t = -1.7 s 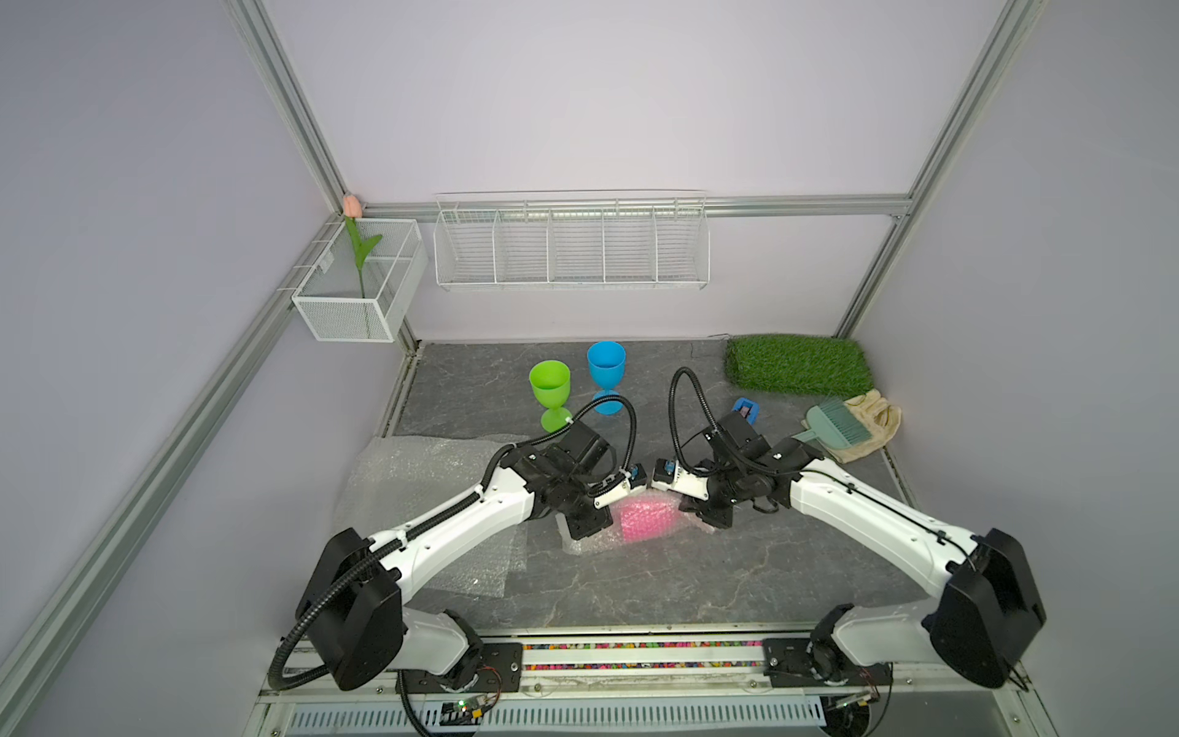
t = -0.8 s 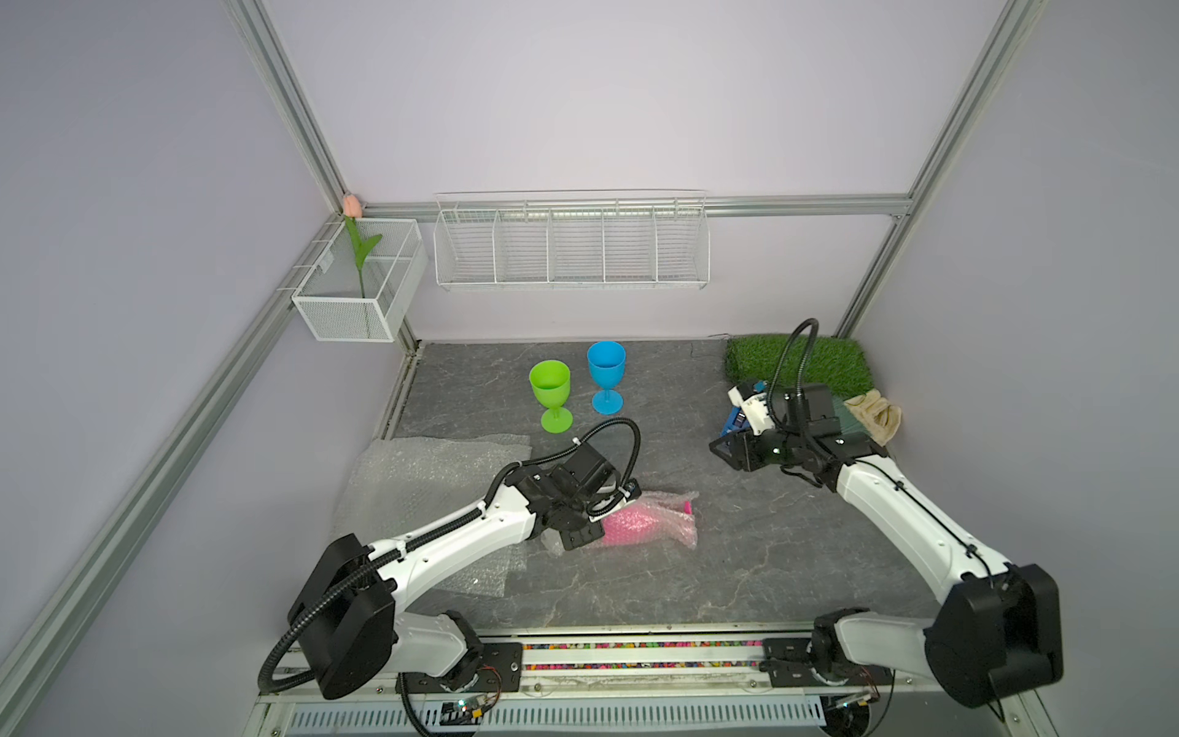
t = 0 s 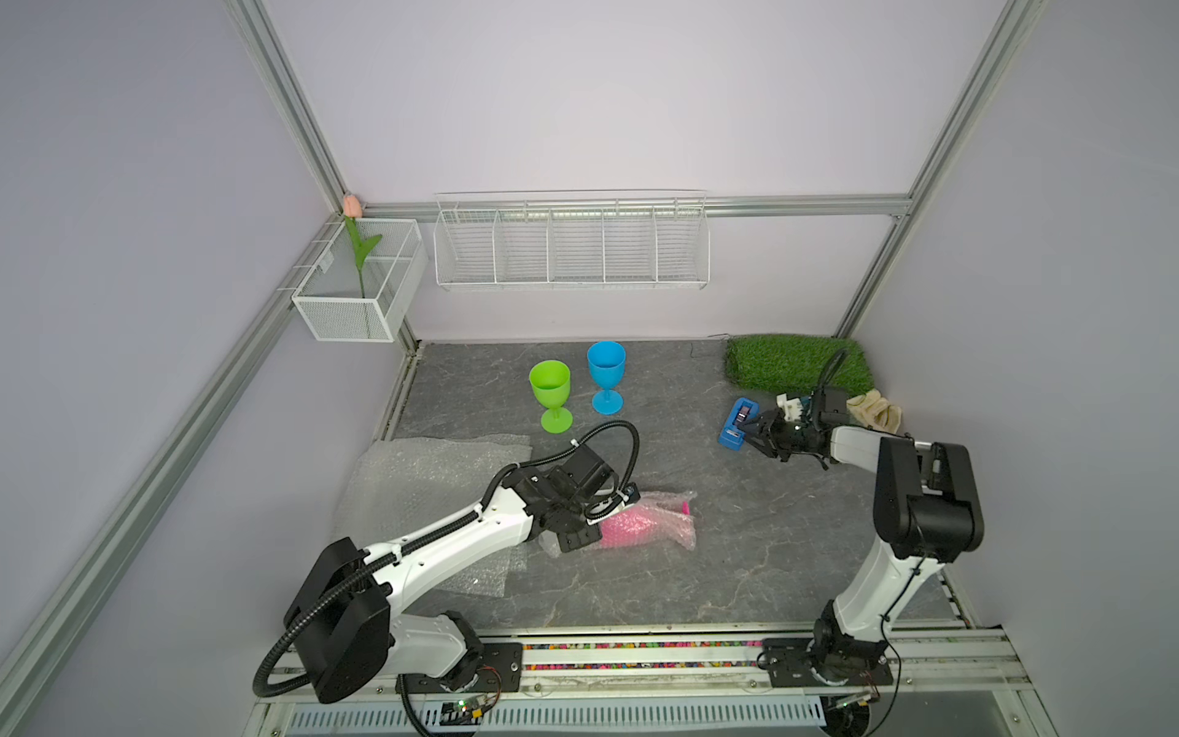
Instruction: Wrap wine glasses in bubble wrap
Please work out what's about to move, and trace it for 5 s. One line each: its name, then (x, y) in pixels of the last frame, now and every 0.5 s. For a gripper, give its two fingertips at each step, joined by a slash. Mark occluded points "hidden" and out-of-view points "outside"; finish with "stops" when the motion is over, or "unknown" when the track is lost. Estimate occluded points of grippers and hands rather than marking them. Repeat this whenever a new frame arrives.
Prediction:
robot's right gripper: (738, 426)/(744, 436) (733, 421)/(736, 427) (734, 422)/(734, 423) (730, 419)/(730, 420) (708, 459)/(709, 460) (699, 493)/(701, 498) (694, 498)/(701, 513) (727, 459)/(736, 472) (729, 434)/(736, 447) (724, 434)/(726, 440) (725, 439)/(725, 440)

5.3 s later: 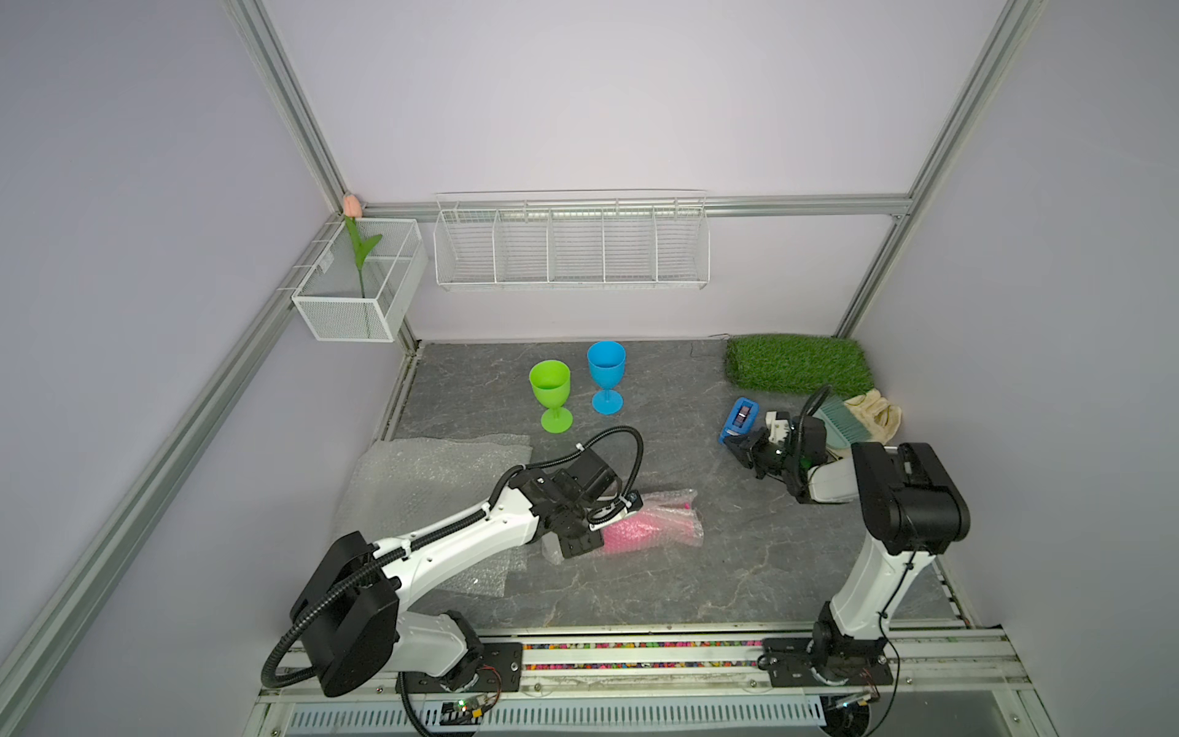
robot's right gripper: (725, 440)/(725, 441) (725, 441)/(725, 442) (725, 451)/(726, 453) (726, 447)/(727, 448) (733, 414)/(734, 415) (722, 439)/(723, 439) (680, 494)/(681, 493) (664, 507)/(665, 507) (655, 510)/(656, 510) (644, 496)/(645, 496) (651, 493)/(652, 493)

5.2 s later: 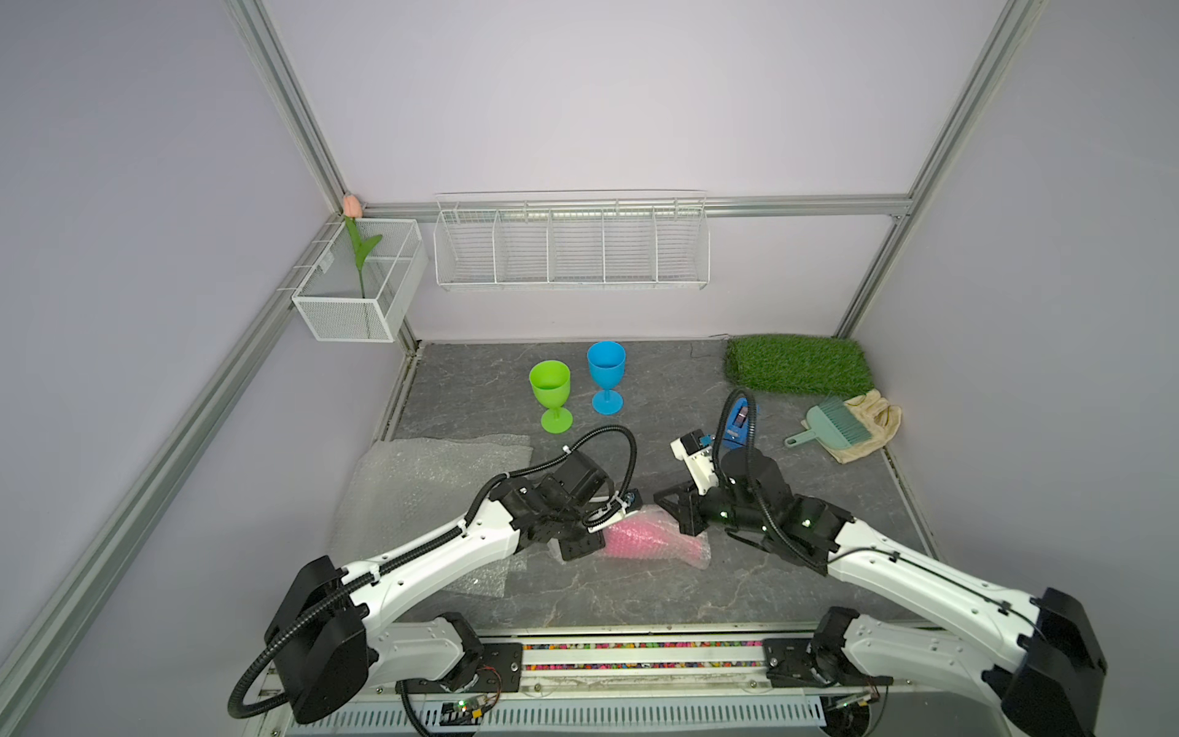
pink wine glass in bubble wrap: (632, 536) (632, 536) (632, 536) (632, 539) (633, 542) (634, 544) (636, 544) (635, 545) (633, 547) (632, 547) (637, 509)
robot's left gripper: (597, 529)/(597, 531) (597, 530)/(597, 531) (597, 530)/(597, 531) (598, 531)/(598, 533) (599, 536)/(599, 537) (600, 546)/(601, 548) (597, 548)/(598, 550) (596, 548)/(596, 550) (594, 550)/(594, 552) (587, 523)/(593, 545) (546, 472)/(574, 521)
robot's right gripper: (654, 498)/(655, 497) (643, 549)/(643, 548) (645, 542)/(645, 540) (642, 506)/(643, 505) (647, 500)/(648, 498) (657, 512)/(662, 509) (679, 494)/(703, 475) (663, 553)/(667, 508) (663, 547)/(662, 528) (662, 538)/(662, 536) (686, 505)/(686, 502)

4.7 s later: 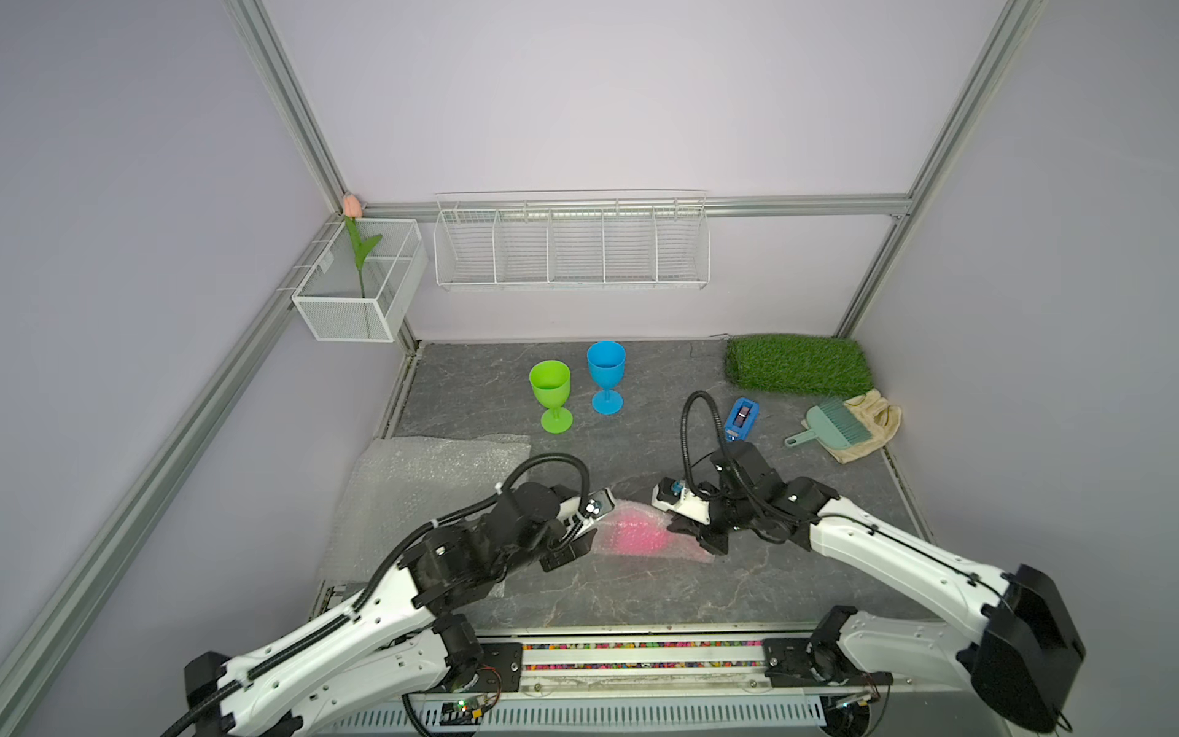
pink wine glass in bubble wrap: (641, 532) (634, 494) (637, 525) (647, 544) (632, 540) stops
robot's left gripper: (577, 495)/(593, 529) (543, 474)/(573, 537) (541, 476)/(569, 541) (564, 507)/(574, 543) (575, 526)/(576, 528) (605, 514)/(605, 515) (616, 504)/(616, 506) (621, 520)/(622, 522) (634, 528)/(634, 529) (620, 510)/(626, 524) (628, 477)/(644, 512)
robot's right gripper: (670, 529)/(670, 527) (687, 505)/(688, 503) (694, 531)/(694, 529) (701, 544)/(700, 542) (677, 539)/(677, 537) (632, 537)/(632, 535) stops

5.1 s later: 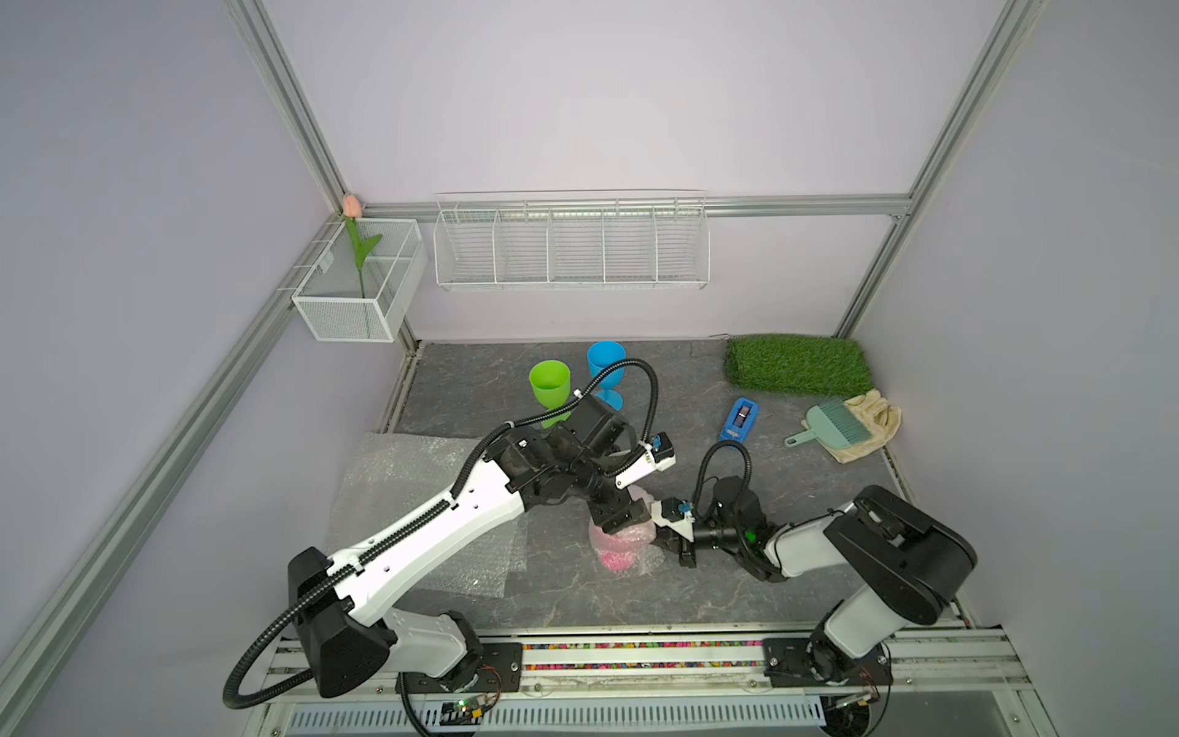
pink wine glass in bubble wrap: (625, 534) (625, 536) (625, 535) (625, 535) (625, 534) (625, 534) (625, 534) (623, 531) (622, 526) (621, 521) (626, 507)
robot's left gripper: (631, 480)/(647, 518) (634, 523)/(635, 525) (640, 525)/(643, 533) (624, 500)/(636, 521) (637, 514)/(638, 515) (640, 521)/(641, 522) (625, 487)/(638, 502) (592, 470)/(610, 478) (597, 507)/(599, 508) (594, 497)/(595, 497) (599, 487)/(601, 487)
robot's right gripper: (637, 537)/(637, 536) (636, 539)/(636, 537) (636, 539)/(636, 538) (635, 539)/(635, 537) (636, 539)/(636, 537) (636, 539)/(636, 537) (636, 537)/(636, 535) (635, 536)/(635, 535) (635, 535)/(635, 534) (645, 510)/(651, 486) (641, 479)/(660, 476)

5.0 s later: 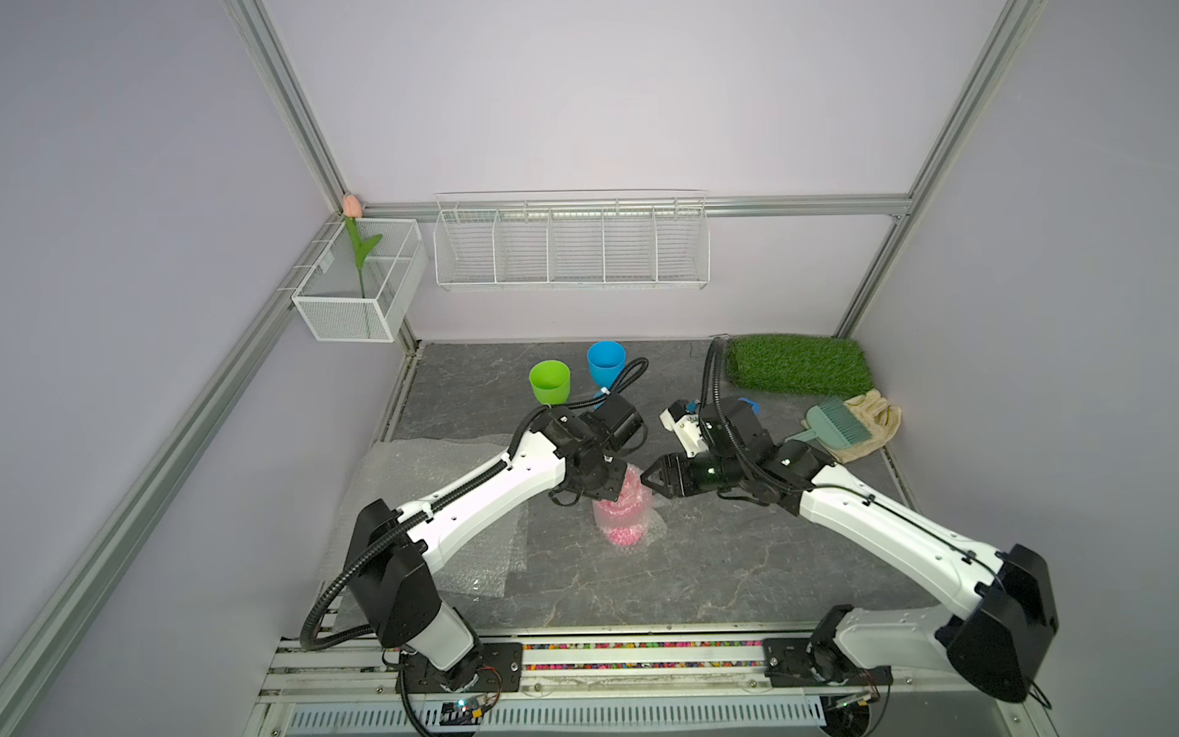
pink wine glass in bubble wrap: (626, 507) (632, 503) (648, 470) (687, 415) (707, 385) stops
clear bubble wrap sheet: (433, 514) (433, 514) (433, 514) (433, 514) (433, 514) (433, 514) (433, 514) (433, 514) (433, 514) (433, 512) (457, 499)
robot's left gripper: (599, 487)/(601, 487) (603, 484)/(607, 485) (597, 447)/(628, 452) (538, 458)/(569, 458) (518, 473)/(548, 471) (511, 473)/(539, 472) (496, 475)/(520, 474) (502, 495)/(524, 493) (507, 500)/(523, 499) (508, 493)/(512, 492) (528, 465)/(530, 465)
robot's right gripper: (641, 479)/(660, 476) (639, 481)/(646, 481) (671, 449)/(673, 449) (717, 381)/(718, 381) (730, 362)/(732, 363) (726, 354)/(746, 355) (743, 328)/(767, 330) (740, 355)/(763, 357) (739, 358)/(761, 360) stops

